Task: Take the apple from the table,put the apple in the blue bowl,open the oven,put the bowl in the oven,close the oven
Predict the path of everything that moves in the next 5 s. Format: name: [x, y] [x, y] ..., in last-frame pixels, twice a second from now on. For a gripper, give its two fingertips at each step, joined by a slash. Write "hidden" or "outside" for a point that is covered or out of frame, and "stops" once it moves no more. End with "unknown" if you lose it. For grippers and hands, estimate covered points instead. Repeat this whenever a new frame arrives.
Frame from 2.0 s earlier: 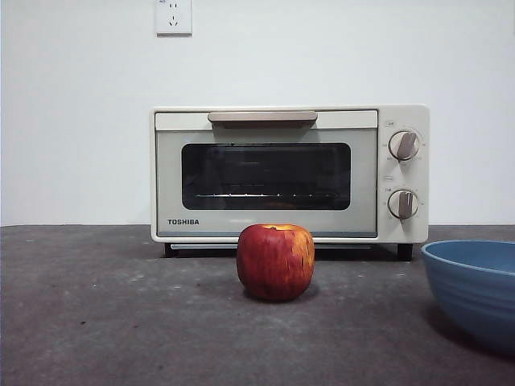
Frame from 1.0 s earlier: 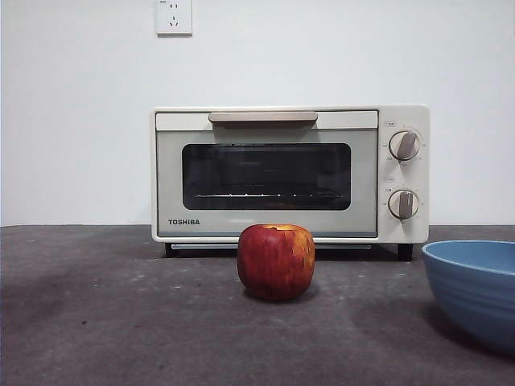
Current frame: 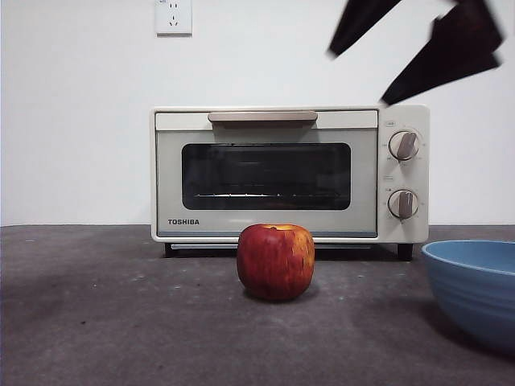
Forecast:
red apple: [275, 262] [275, 262] [275, 262] [275, 262] [315, 165] [464, 108] [501, 234] [491, 275] stops
left gripper: outside outside outside outside outside outside outside outside [186, 51]/[189, 45] [228, 85]/[232, 80] [241, 109]/[246, 104]
right gripper: [332, 55]/[383, 103] [246, 182]/[305, 197] [233, 250]/[302, 247] [242, 283]/[306, 275] [280, 181]/[346, 178] [424, 134]/[495, 128] [467, 240]/[513, 234] [467, 161]/[513, 167] [509, 84]/[513, 96] outside outside

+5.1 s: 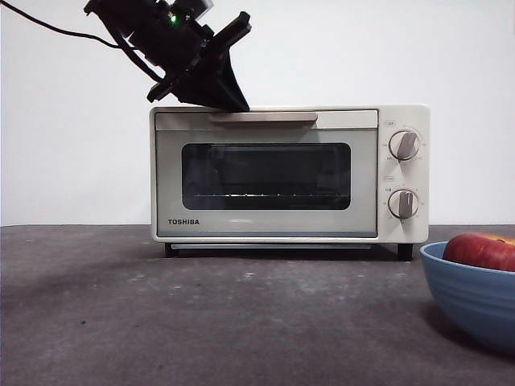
red apple: [491, 275] [491, 275] [491, 275] [491, 275] [491, 275] [486, 274] [403, 188] [333, 146] [294, 160] [278, 168] [273, 169]
blue bowl: [497, 294] [497, 294] [497, 294] [497, 294] [497, 294] [492, 294] [407, 205] [334, 158] [294, 168] [278, 175] [275, 175]
oven door with glass window: [266, 174] [267, 191] [265, 241] [264, 249] stops
left gripper: [244, 113]/[249, 109] [267, 161]/[276, 155] [238, 75]/[243, 70] [149, 35]/[155, 29] [85, 25]/[93, 16] [76, 14]/[85, 6] [76, 14]/[85, 6] [76, 15]/[85, 6] [76, 15]/[85, 6] [74, 17]/[83, 8] [72, 19]/[81, 10]
right gripper: outside outside outside outside outside outside [406, 148]/[418, 154] [378, 156]/[387, 161] [332, 168]/[337, 173] [310, 162]/[332, 176] [305, 154]/[330, 170]

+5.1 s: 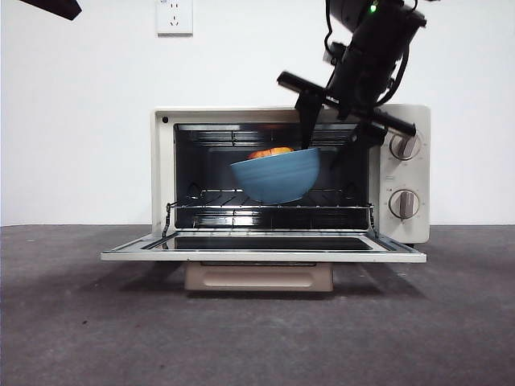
oven door with glass window: [264, 249] [264, 249] [264, 249] [264, 249] [266, 241] [267, 189] [267, 174] stops
left gripper: [72, 19]/[80, 10] [92, 39]/[99, 31] [91, 135]/[98, 129] [109, 240]/[115, 234] [132, 265]/[137, 259] [165, 193]/[168, 188] [164, 147]/[166, 142] [152, 116]/[155, 111] [124, 12]/[127, 5] [98, 46]/[102, 38] [97, 44]/[101, 35]
right gripper: [304, 154]/[330, 169] [305, 105]/[333, 118] outside outside outside outside outside outside [443, 35]/[474, 52] [448, 51]/[453, 59] [450, 53]/[455, 60]

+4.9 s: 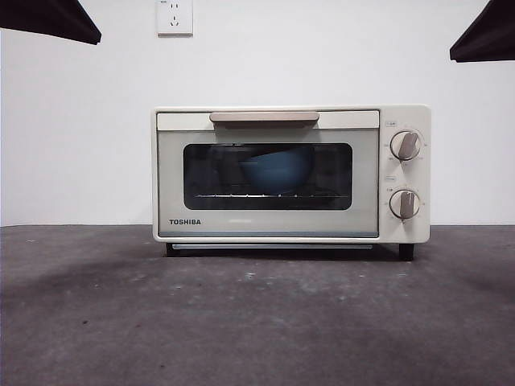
left gripper: [97, 44]/[101, 35] [95, 44]/[99, 35] [20, 29]/[24, 21] outside outside outside outside outside outside outside outside
right gripper: [450, 53]/[455, 60] [450, 53]/[455, 60] [450, 53]/[455, 60] [450, 53]/[455, 60] [450, 53]/[455, 60] [450, 53]/[455, 60] [454, 51]/[459, 58] [480, 45]/[485, 53] outside outside outside

